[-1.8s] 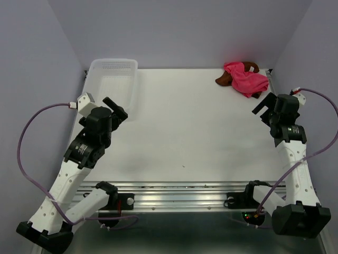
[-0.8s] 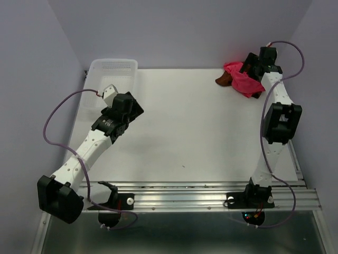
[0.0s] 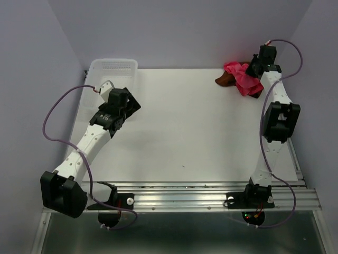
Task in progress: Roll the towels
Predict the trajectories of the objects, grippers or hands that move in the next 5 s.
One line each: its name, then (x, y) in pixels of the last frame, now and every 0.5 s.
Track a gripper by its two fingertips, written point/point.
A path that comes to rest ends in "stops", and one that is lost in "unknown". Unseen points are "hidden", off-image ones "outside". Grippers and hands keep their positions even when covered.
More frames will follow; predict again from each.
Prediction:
pink towel: (245, 79) (216, 92) (201, 114) (203, 133) (203, 133) (203, 133) (199, 131) (197, 129) (198, 128) (196, 127) (191, 120)
robot's left gripper: (120, 114)/(135, 104) (116, 118)/(131, 107) (120, 125)/(135, 115) (154, 147)/(170, 146) (175, 153)/(185, 154) (181, 155)/(181, 155) (180, 120)/(180, 120) (172, 111)/(172, 111) (171, 110)/(171, 110) (169, 109)/(169, 109) (165, 106)/(165, 106)
robot's right gripper: (247, 72)/(248, 73) (228, 55)/(229, 55) (220, 111)/(235, 115) (228, 120)/(245, 126) (227, 124)/(243, 129) (221, 126)/(237, 129) (203, 143)/(219, 142) (179, 160)/(193, 149) (168, 155)/(180, 142) (173, 153)/(184, 144) (182, 147)/(182, 147)

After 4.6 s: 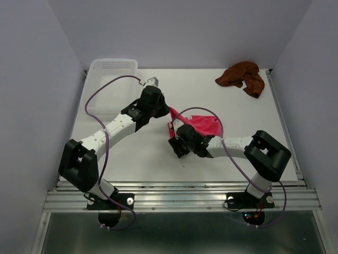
pink towel: (195, 127) (190, 117) (184, 107) (179, 105) (184, 122) (189, 136) stops
robot's left gripper: (169, 109)/(169, 109) (162, 103)/(162, 103) (117, 83)/(117, 83) (106, 85)/(106, 85) (115, 109)/(115, 109) (114, 145)/(127, 132) (150, 130)/(167, 126) (172, 134)/(186, 133) (169, 140)/(180, 139) (169, 141)/(176, 140) (172, 140)/(173, 140)
robot's right gripper: (174, 152)/(182, 146) (185, 144)/(185, 144) (222, 108)/(222, 108) (241, 92)/(241, 92) (244, 95)/(245, 95) (225, 118)/(243, 117) (227, 109)/(245, 112) (224, 111)/(242, 114) stops

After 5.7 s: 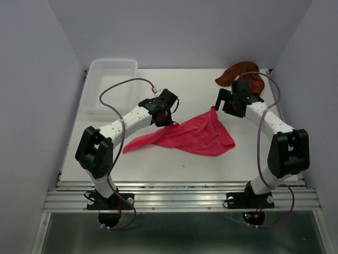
pink towel: (189, 135) (188, 135) (187, 135) (187, 134) (186, 127) (185, 106) (189, 118) (189, 126) (190, 126) (192, 125) (194, 124)
robot's left gripper: (167, 125)/(167, 125) (160, 121)/(160, 121) (161, 119)/(161, 119) (158, 117)/(158, 117) (153, 110)/(153, 110) (134, 97)/(134, 97) (125, 87)/(125, 87) (145, 104)/(160, 98) (141, 145)/(157, 139) (148, 150)/(157, 145) (152, 137)/(152, 137)
robot's right gripper: (216, 109)/(233, 113) (206, 104)/(219, 109) (206, 104)/(217, 108) (212, 105)/(215, 107) (220, 101)/(220, 101) (252, 81)/(252, 81) (280, 83)/(280, 83) (249, 112)/(249, 112) (245, 109)/(245, 109) stops

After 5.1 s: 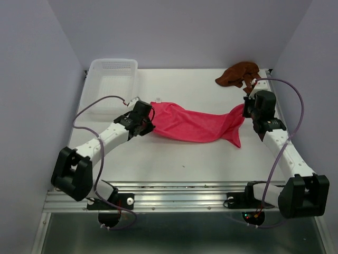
pink towel: (194, 124) (194, 114) (188, 122) (194, 125) (198, 114) (199, 115) (199, 119) (199, 121) stops
robot's left gripper: (151, 128)/(151, 128) (122, 89)/(122, 89) (103, 99)/(103, 99) (135, 104)/(135, 104) (144, 84)/(144, 84) (142, 95)/(142, 95) (140, 99)/(140, 99) (138, 109)/(138, 109) (139, 116)/(139, 116) (133, 122)/(141, 117) (142, 116)/(157, 108)
robot's right gripper: (246, 106)/(246, 106) (269, 90)/(269, 90) (289, 98)/(289, 98) (258, 116)/(258, 116) (254, 94)/(254, 94) (252, 102)/(252, 102) (252, 112)/(252, 112) (256, 117)/(256, 117) (255, 125)/(257, 125) (260, 123)/(278, 124) (262, 103)/(279, 112)

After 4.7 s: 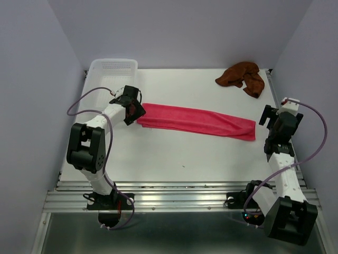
robot's left gripper: (133, 122)/(143, 115) (148, 111)/(162, 104) (152, 118)/(166, 112) (147, 121)/(161, 114) stops
robot's right gripper: (269, 114)/(290, 120) (230, 107)/(245, 113) (220, 124)/(236, 130) (250, 136)/(265, 146) (258, 131)/(274, 141) (240, 120)/(252, 127) (240, 120)/(252, 125) (245, 122)/(250, 124) (251, 123)/(251, 123) (252, 118)/(252, 118) (252, 118)/(255, 119)

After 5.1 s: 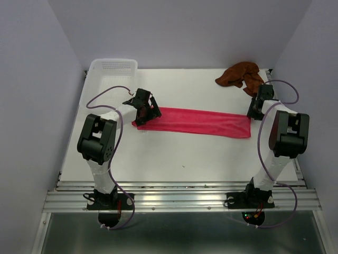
pink towel: (192, 122) (192, 122) (193, 122) (201, 123) (202, 122) (196, 120) (184, 120) (180, 120) stops
robot's left gripper: (145, 123)/(159, 116) (145, 117)/(159, 110) (137, 119)/(152, 112) (134, 121)/(149, 114) (144, 126)/(156, 120) (152, 124)/(154, 123) (152, 126)/(154, 125) (152, 125)/(154, 124) (152, 125)/(154, 124) (139, 123)/(151, 116) (156, 113)/(172, 108)
robot's right gripper: (250, 117)/(256, 119) (246, 122)/(256, 126) (245, 128)/(249, 130) (261, 129)/(261, 129) (256, 113)/(256, 113) (217, 105)/(217, 105) (177, 105)/(177, 105) (162, 106)/(162, 106) (156, 115)/(157, 114) (150, 114)/(164, 111) (179, 105)/(194, 107)

